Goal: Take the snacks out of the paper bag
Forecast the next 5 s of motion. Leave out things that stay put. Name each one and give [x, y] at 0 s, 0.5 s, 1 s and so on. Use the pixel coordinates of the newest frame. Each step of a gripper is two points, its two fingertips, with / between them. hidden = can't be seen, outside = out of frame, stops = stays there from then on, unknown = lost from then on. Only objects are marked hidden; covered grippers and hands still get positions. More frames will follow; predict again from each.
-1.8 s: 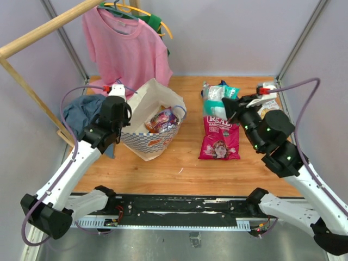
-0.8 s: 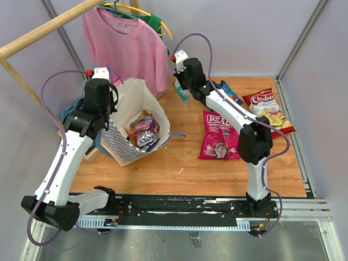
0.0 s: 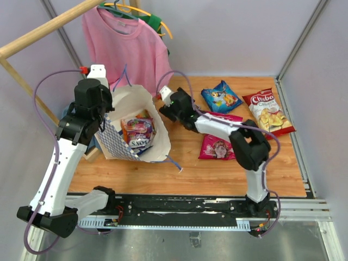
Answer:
checkered paper bag: [133, 126] [133, 126] [132, 125] [134, 125] [135, 125] [137, 126] [142, 130] [146, 134] [149, 136] stops
teal Fox's candy packet: hidden hidden [181, 113] [182, 109] [184, 107] stops
purple Fox's candy packet: [140, 133] [140, 133] [141, 133] [142, 133] [144, 132] [145, 132] [146, 132] stops
orange snack packet: [134, 127] [135, 127] [135, 127] [137, 127] [138, 127] [139, 127] [140, 129] [141, 132] [142, 133] hidden hidden
robot's left gripper: [106, 97]/[106, 97] [108, 99]/[108, 99] [114, 103]/[114, 103] [123, 106]/[123, 106] [126, 107]/[126, 107] [123, 107]/[123, 107] [120, 106]/[122, 106] [121, 110]/[136, 115] [129, 119]/[142, 124] [130, 106]/[143, 118] [136, 113]/[146, 129]
robot's right gripper: [172, 111]/[184, 98] [186, 94]/[186, 94] [186, 119]/[186, 119] [189, 113]/[198, 111] [166, 110]/[182, 100] [149, 120]/[165, 108] [166, 118]/[166, 118] [173, 127]/[173, 127] [174, 130]/[174, 129] stops

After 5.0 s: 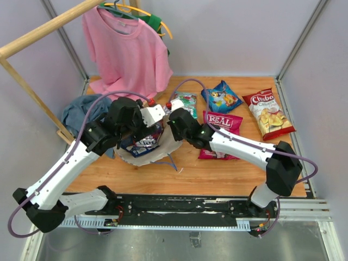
checkered paper bag: [148, 138] [148, 137] [151, 140] [154, 144] [157, 147] [158, 147] [159, 147] [158, 144] stops
purple Fox's candy packet: [148, 134] [148, 134] [151, 136] [155, 140] [158, 142] stops
dark blue snack packet: [139, 145] [139, 144] [142, 147] [146, 151] [149, 154] stops
robot's left gripper: [136, 113]/[146, 128] [126, 111]/[137, 125] [134, 120]/[134, 120] [141, 120]/[141, 120] [143, 123]/[143, 123] [140, 123]/[140, 123] [141, 128]/[141, 128] [143, 130]/[143, 130] [142, 130]/[142, 130] [139, 128]/[139, 128] [140, 129]/[140, 129]
robot's right gripper: [174, 131]/[174, 131] [174, 132]/[174, 132] [174, 136]/[179, 133] [182, 131]/[200, 120] [156, 172]/[166, 156] [141, 160]/[151, 150] [146, 155]/[159, 147] [155, 151]/[168, 145] [163, 149]/[163, 149] [166, 134]/[168, 133] [155, 152]/[168, 148]

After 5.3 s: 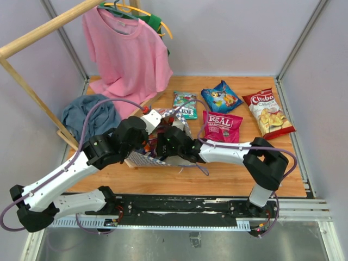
purple Fox's candy packet: [160, 140] [163, 139] [161, 140] [162, 145] [168, 154] [176, 144] [239, 134] [235, 132] [251, 132] [210, 154] [211, 170]
robot's left gripper: [140, 131]/[140, 131] [139, 130]/[139, 130] [139, 130]/[139, 130] [138, 129]/[138, 129] [138, 118]/[138, 118] [138, 117]/[138, 117] [137, 118]/[137, 118] [138, 120]/[138, 120] [136, 121]/[136, 121] [135, 123]/[135, 123] [136, 124]/[136, 124]
robot's right gripper: [157, 149]/[172, 148] [162, 143]/[181, 141] [164, 147]/[181, 146] [165, 150]/[166, 150] [164, 141]/[164, 141] [174, 131]/[174, 130] [238, 117]/[239, 117] [236, 108]/[236, 108] [245, 114]/[246, 115] [244, 114]/[244, 114] [213, 142]/[229, 141]

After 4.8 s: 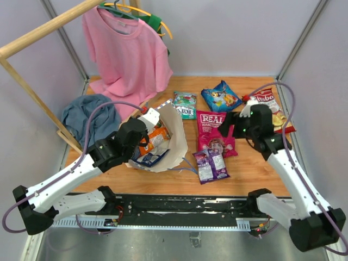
checkered paper bag: [158, 138] [159, 138] [159, 138] [159, 139] [160, 139] [160, 139] [159, 139] [159, 139] [158, 143] [154, 146] [151, 145]
purple Fox's candy packet: [211, 166] [211, 177] [210, 178] [217, 171] [239, 138] [245, 133] [244, 133] [241, 135] [246, 136] [252, 137] [252, 136]
robot's left gripper: [135, 124]/[135, 124] [135, 125]/[135, 125] [134, 126]/[134, 126] [133, 126]/[133, 126] [132, 126]/[132, 126] [130, 127]/[130, 127] [129, 128]/[129, 128] [127, 128]/[127, 128] [128, 128]/[128, 128] [139, 123]/[139, 123] [140, 122]/[140, 122]
robot's right gripper: [220, 128]/[235, 128] [211, 160]/[225, 162] [211, 165]/[215, 166] [216, 158]/[217, 158] [239, 124]/[240, 124] [261, 116]/[261, 116] [242, 118]/[258, 115] [238, 112]/[247, 114] [234, 135]/[234, 135] [209, 121]/[219, 119] [182, 148]/[192, 138]

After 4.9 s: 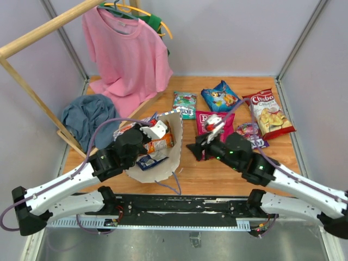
checkered paper bag: [151, 145] [151, 147] [152, 148] [150, 145] [142, 140] [139, 134] [139, 132] stops
robot's left gripper: [140, 123]/[140, 123] [138, 121]/[138, 121] [141, 124]/[141, 124] [147, 133]/[147, 133] [139, 133]/[139, 133] [134, 125]/[134, 125] stops
robot's right gripper: [187, 144]/[195, 137] [169, 141]/[189, 133] [185, 149]/[186, 149] [186, 160]/[186, 160] [177, 151]/[177, 151] [163, 135]/[175, 131] [170, 149]/[187, 139] [145, 159]/[158, 149] [140, 151]/[154, 151] [135, 148]/[149, 153] [140, 151]/[141, 151]

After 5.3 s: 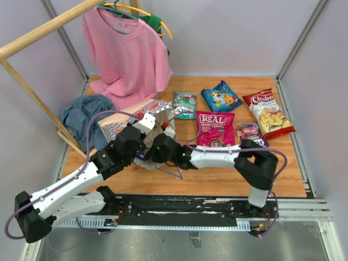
dark blue snack packet: [142, 151] [151, 151] [186, 134] [210, 130] [199, 120] [191, 135] [183, 132] [182, 129] [187, 149] stops
robot's right gripper: [145, 156]/[146, 156] [150, 158]/[150, 158] [187, 143]/[187, 142] [217, 134]/[217, 134] [199, 117]/[199, 118] [189, 131]/[189, 131] [171, 125]/[179, 131] [172, 96]/[186, 108] [189, 131]/[204, 128] [206, 133]/[223, 122] [209, 139]/[213, 118]

